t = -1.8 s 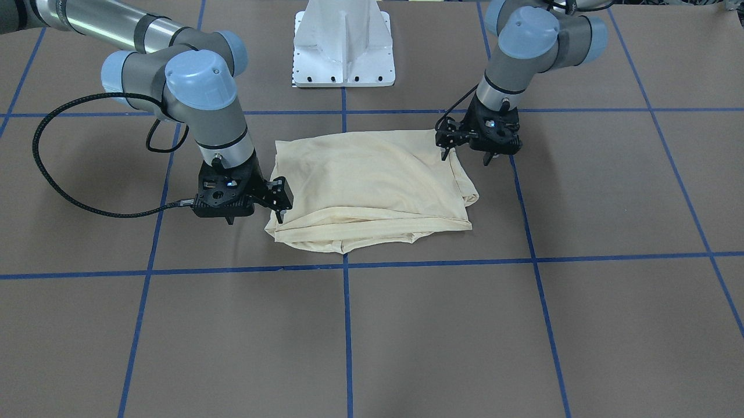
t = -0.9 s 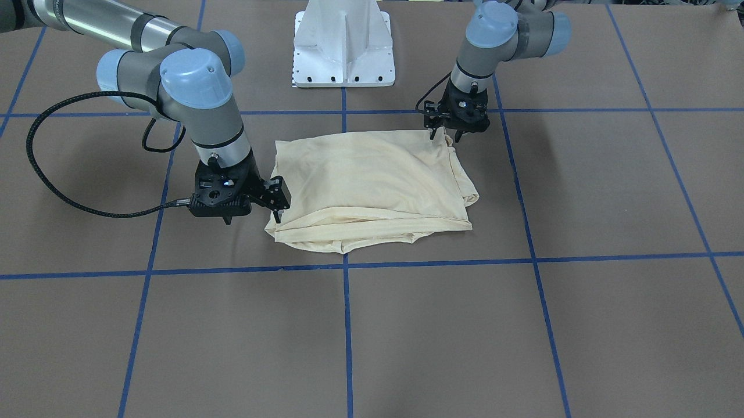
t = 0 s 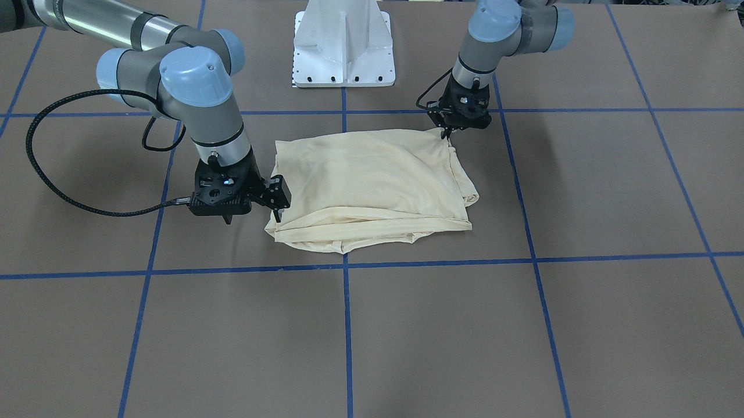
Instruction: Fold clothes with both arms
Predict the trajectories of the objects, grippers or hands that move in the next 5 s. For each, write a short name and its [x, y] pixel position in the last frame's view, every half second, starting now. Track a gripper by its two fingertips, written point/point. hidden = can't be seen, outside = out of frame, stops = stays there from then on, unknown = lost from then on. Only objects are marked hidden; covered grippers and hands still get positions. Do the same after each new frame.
cream shirt: [372, 193] [390, 212] [408, 233] [423, 260] [435, 281] [435, 281] [435, 281] [435, 281] [435, 281] [417, 271] [400, 262]
robot's left gripper: [446, 138]/[445, 138] [485, 179]/[485, 179] [507, 268]/[506, 268] [513, 348]/[511, 348] [551, 330]/[513, 322] [565, 312]/[515, 299] [566, 311]/[516, 298] [567, 308]/[518, 295] [570, 304]/[520, 291] stops
robot's right gripper: [278, 220]/[232, 222] [279, 219]/[234, 221] [280, 219]/[235, 221] [283, 218]/[237, 220] [316, 222]/[271, 221] [364, 238]/[327, 235] [371, 238]/[349, 237] [372, 236]/[353, 235] [363, 236]/[362, 236] [350, 228]/[350, 228] [306, 205]/[305, 205]

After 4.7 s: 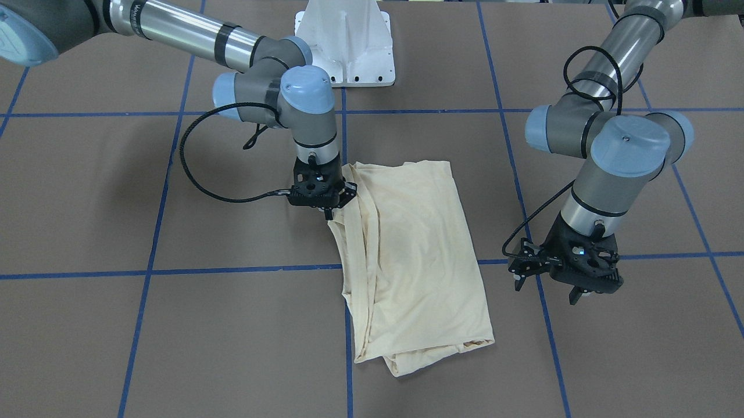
cream shirt: [407, 266] [393, 259] [379, 252] [370, 247] stops
robot's left gripper: [570, 301]/[520, 288] [570, 301]/[520, 288] [570, 300]/[519, 288] [570, 300]/[520, 287] [571, 300]/[521, 287] [570, 299]/[520, 286] [567, 297]/[517, 285] [540, 271]/[493, 259] [468, 188]/[430, 179] [436, 159]/[401, 155] [429, 155]/[398, 151]
robot's right gripper: [328, 217]/[328, 217] [300, 196]/[298, 196] [349, 192]/[323, 191] [358, 197]/[333, 196] [340, 197]/[336, 197] [310, 195]/[310, 195] [287, 197]/[283, 197] [306, 191]/[268, 194] stops

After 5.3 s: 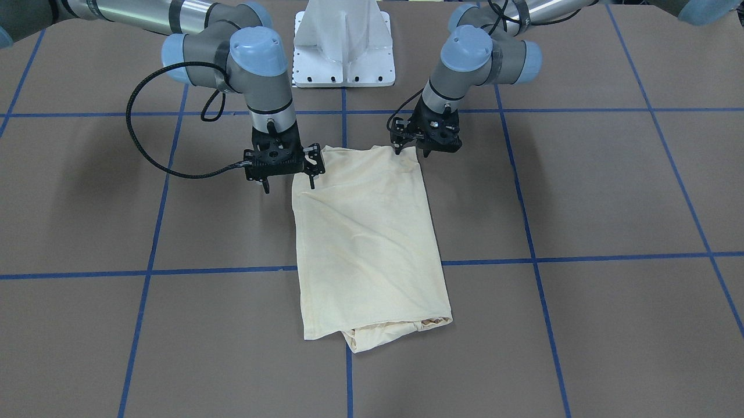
cream shirt: [367, 246] [367, 246] [367, 246] [367, 246] [367, 246] [367, 246] [367, 244] [366, 243] [353, 209] [344, 187] [342, 190]
robot's left gripper: [426, 156]/[398, 152] [411, 155]/[409, 154] [409, 153]/[408, 153] [409, 152]/[409, 152] [409, 152]/[408, 152] [409, 152]/[409, 152] [410, 152]/[409, 152] [408, 149]/[407, 149] [399, 115]/[398, 115] [391, 70]/[390, 70] [389, 96]/[388, 96]
robot's right gripper: [311, 187]/[270, 192] [311, 187]/[270, 191] [319, 181]/[279, 182] [331, 170]/[297, 165] [338, 175]/[310, 168] [337, 177]/[314, 170] [329, 173]/[327, 172] [330, 166]/[327, 165] [317, 123]/[315, 123] [306, 85]/[303, 84] [306, 119]/[303, 119]

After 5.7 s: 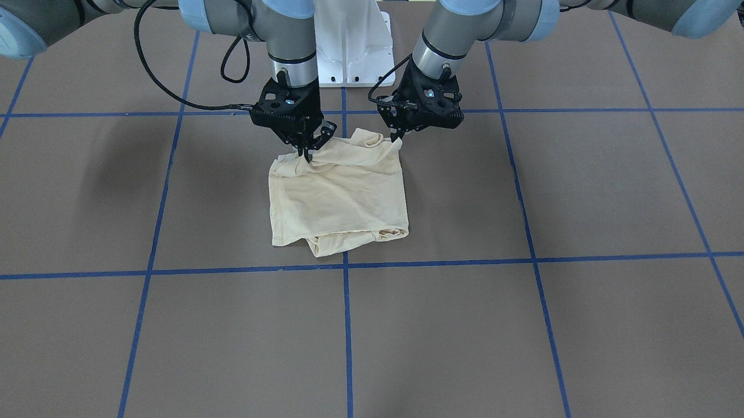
cream shirt: [339, 195] [339, 205] [339, 210] stops
robot's left gripper: [396, 141]/[395, 140] [403, 180]/[402, 180] [411, 202]/[409, 202] [426, 210]/[399, 208] [470, 215]/[428, 205] [475, 215]/[432, 204] [476, 213]/[433, 202] [476, 213]/[433, 202] [489, 207]/[446, 195] [562, 194]/[514, 181] [712, 192]/[653, 177]
robot's right gripper: [307, 162]/[304, 161] [305, 192]/[302, 191] [307, 222]/[303, 221] [329, 223]/[294, 218] [356, 197]/[316, 193] [350, 205]/[329, 204] [333, 256]/[316, 255] [329, 274]/[305, 273] [319, 271]/[274, 270] [210, 245]/[157, 249] [62, 209]/[2, 220]

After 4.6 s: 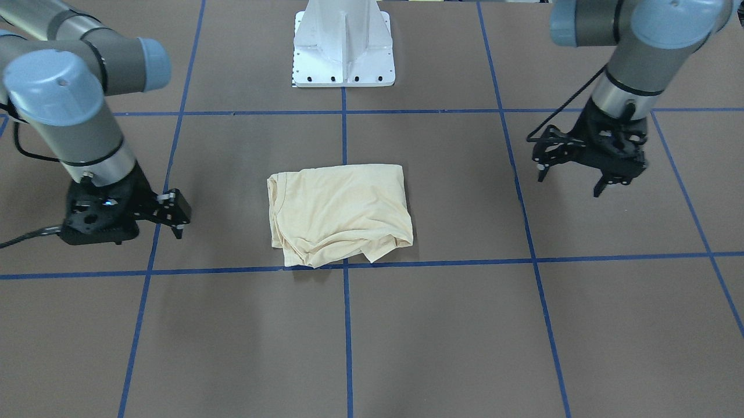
robot's left gripper: [589, 194]/[539, 180] [740, 187]/[679, 172] outside outside outside outside outside stops
robot's right gripper: [182, 237]/[128, 242] [29, 201]/outside outside outside stops

